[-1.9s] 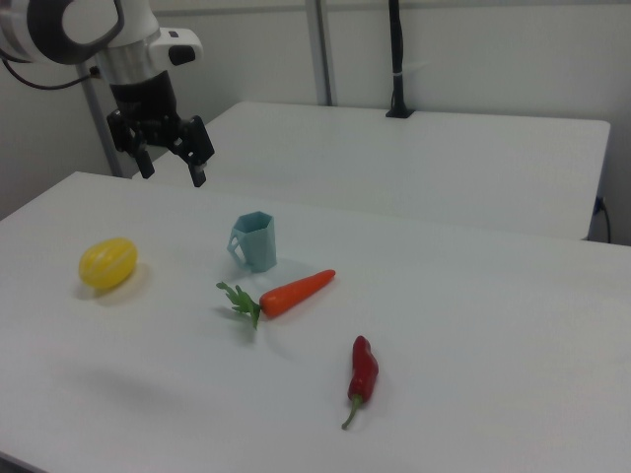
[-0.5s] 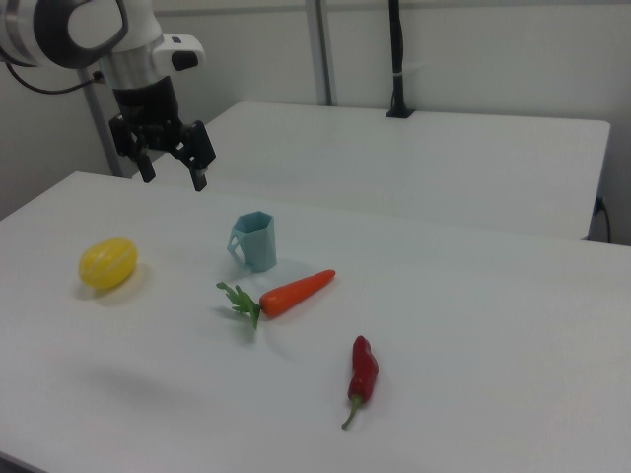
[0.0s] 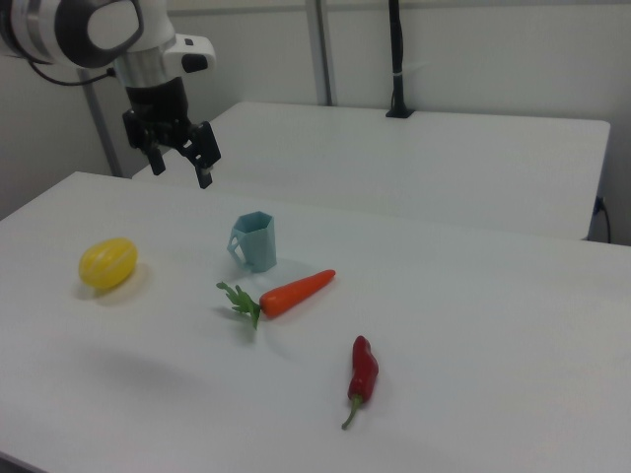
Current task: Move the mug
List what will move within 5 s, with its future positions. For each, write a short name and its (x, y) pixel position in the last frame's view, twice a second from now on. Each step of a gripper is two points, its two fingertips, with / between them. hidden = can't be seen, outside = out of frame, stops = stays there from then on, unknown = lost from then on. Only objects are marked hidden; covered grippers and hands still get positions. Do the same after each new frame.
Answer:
gripper: (206, 186)/(163, 174) (217, 184)/(181, 169) (223, 183)/(187, 169) (233, 196)/(201, 180) (245, 222)/(216, 208) (251, 244)/(223, 232) (252, 258)/(229, 249) (251, 263)/(235, 256) (245, 260)/(238, 257) (245, 260)/(238, 257) (246, 246)/(239, 243)

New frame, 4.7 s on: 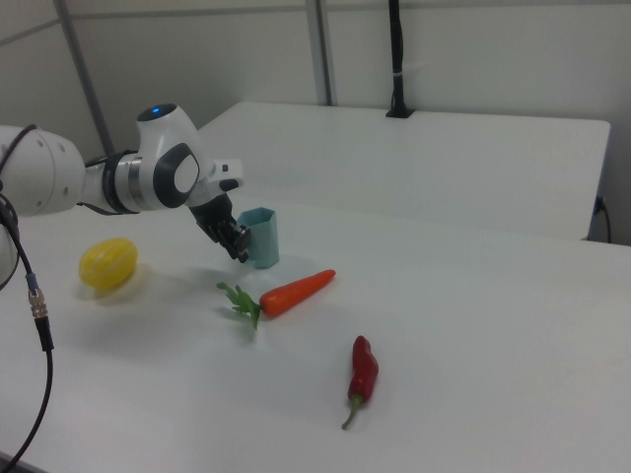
light blue mug: (256, 237) (241, 232) (225, 227) (210, 221) (205, 270) (201, 322) (208, 333) (213, 337) stops
gripper: (245, 260)/(238, 257) (249, 227)/(242, 224) (233, 195)/(226, 192) (197, 235)/(187, 233) (172, 318)/(160, 315) (185, 349)/(173, 346) (200, 360)/(189, 358) (207, 362)/(196, 360) (211, 372)/(189, 368) (220, 372)/(175, 361) (218, 312)/(174, 300)

